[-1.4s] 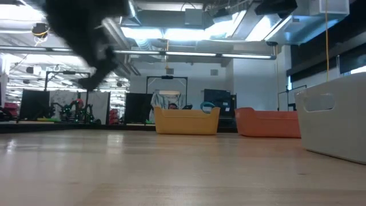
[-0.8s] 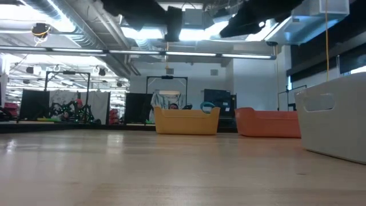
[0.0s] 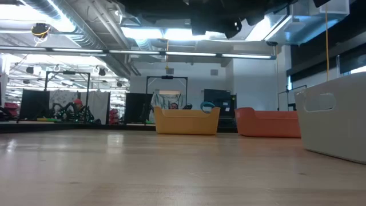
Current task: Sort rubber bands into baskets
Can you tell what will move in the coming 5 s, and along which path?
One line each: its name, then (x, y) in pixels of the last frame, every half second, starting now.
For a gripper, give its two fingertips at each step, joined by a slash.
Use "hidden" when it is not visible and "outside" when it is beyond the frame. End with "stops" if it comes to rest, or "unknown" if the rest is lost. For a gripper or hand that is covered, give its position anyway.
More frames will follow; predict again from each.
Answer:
wide black rubber band: (198, 21) (205, 21) (211, 21) (273, 26) (322, 61) (328, 94) (326, 108) stops
robot's left gripper: (191, 13)/(191, 13) (191, 15)/(191, 14) (190, 18)/(189, 11) (171, 33)/(166, 26) (168, 39)/(162, 33) (168, 40)/(162, 33) (136, 41)/(126, 33) (51, 65)/(22, 54) outside outside outside
robot's right gripper: (196, 17)/(192, 29) (194, 25)/(193, 26) (194, 26)/(193, 26) (256, 20)/(255, 21) (336, 70)/(335, 71) (364, 94)/(349, 102) (302, 51)/(288, 65) (223, 11)/(214, 20) (219, 37)/(209, 42) (214, 40)/(207, 44) (214, 40)/(207, 44)

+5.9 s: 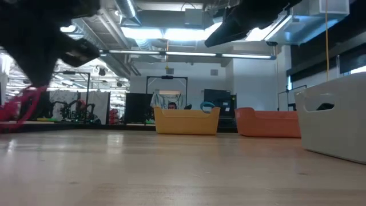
thin pink rubber band: (21, 109) (105, 88) (159, 73) (165, 68) (166, 65) (187, 66) (232, 65) (257, 87) (265, 100) hidden hidden
robot's left gripper: (39, 86)/(39, 86) (133, 72)/(133, 72) (162, 58)/(162, 58) (169, 49)/(169, 49) (174, 41)/(174, 39) (170, 45)/(168, 41) (169, 46)/(167, 42) (168, 48)/(166, 44) (167, 46)/(165, 41) (154, 36)/(149, 28) (61, 57)/(30, 45)
robot's right gripper: (213, 39)/(207, 47) (203, 53)/(201, 58) (171, 68)/(176, 73) (163, 59)/(166, 63) (164, 59)/(164, 60) (184, 59)/(184, 59) (227, 60)/(227, 60) (256, 90)/(256, 90) (261, 99)/(261, 99) (249, 95)/(256, 95) (226, 61)/(232, 65)

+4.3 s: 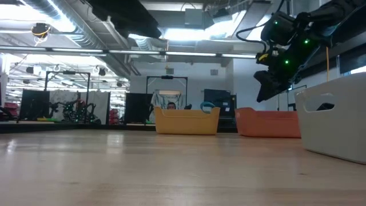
robot's left gripper: (159, 35)/(155, 26) (114, 44)/(98, 35) outside outside outside outside outside outside outside outside (34, 65)/(33, 65)
robot's right gripper: (258, 100)/(264, 99) (232, 73)/(238, 75) (223, 62)/(229, 65) (221, 78)/(226, 79) (221, 78)/(227, 79) (221, 79)/(227, 79) (221, 79)/(227, 79) (222, 80)/(227, 79) (222, 80)/(227, 80) (222, 80)/(227, 80) (217, 74)/(222, 77)

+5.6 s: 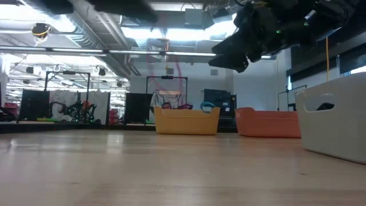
thin pink rubber band: (164, 62) (179, 54) (187, 53) (183, 54) (177, 54) (173, 53) (179, 72) (211, 65) (235, 76) (256, 94) hidden
robot's left gripper: (155, 20)/(155, 20) (175, 11)/(175, 11) (176, 9)/(176, 9) (176, 9)/(176, 9) (176, 9)/(176, 9) (177, 8)/(177, 8) (177, 4)/(177, 1) (166, 10)/(163, 8) (157, 27)/(154, 27) (158, 29)/(156, 28) (159, 30)/(157, 29)
robot's right gripper: (213, 50)/(210, 63) (199, 47)/(193, 61) (176, 42)/(167, 59) (178, 31)/(164, 50) (170, 40)/(167, 44) (168, 45)/(168, 45) (169, 44)/(169, 44) (202, 45)/(202, 45) (243, 58)/(243, 58) (260, 86)/(260, 86) (268, 108)/(270, 106)

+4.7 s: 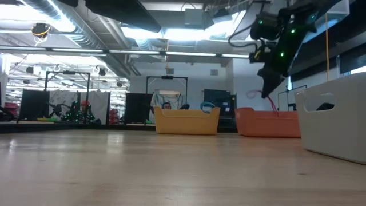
thin pink rubber band: hidden hidden hidden hidden hidden hidden hidden hidden hidden (18, 103) (64, 99)
robot's left gripper: (158, 29)/(156, 29) (159, 30)/(157, 30) (155, 30)/(151, 28) (60, 70)/(35, 62) outside outside outside outside outside (42, 81)/(42, 81) (92, 62)/(92, 62)
robot's right gripper: (263, 96)/(263, 96) (268, 108)/(271, 105) (249, 92)/(252, 92) (231, 69)/(233, 71) (231, 70)/(233, 72) (231, 70)/(233, 72) (231, 70)/(233, 72) (231, 70)/(233, 72) (231, 70)/(233, 72) (227, 71)/(230, 75) (196, 72)/(194, 83)

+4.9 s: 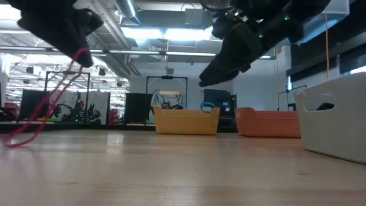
thin pink rubber band: (48, 102) (129, 87) (158, 60) (165, 56) (171, 53) (178, 53) (184, 69) (213, 66) (250, 70) hidden hidden
robot's left gripper: (87, 65)/(87, 64) (131, 45)/(131, 45) (170, 21)/(170, 21) (183, 19)/(183, 19) (183, 21)/(183, 21) (183, 21)/(183, 21) (180, 24)/(180, 21) (135, 25)/(131, 16) (103, 55)/(97, 49) (99, 58)/(92, 52) (99, 58)/(93, 52)
robot's right gripper: (201, 77)/(202, 85) (185, 55)/(178, 71) (183, 42)/(175, 60) (184, 27)/(173, 46) (184, 29)/(174, 44) (176, 45)/(176, 45) (177, 50)/(177, 50) (210, 41)/(210, 41) (253, 49)/(254, 49) (261, 82)/(261, 81) (264, 103)/(268, 99)

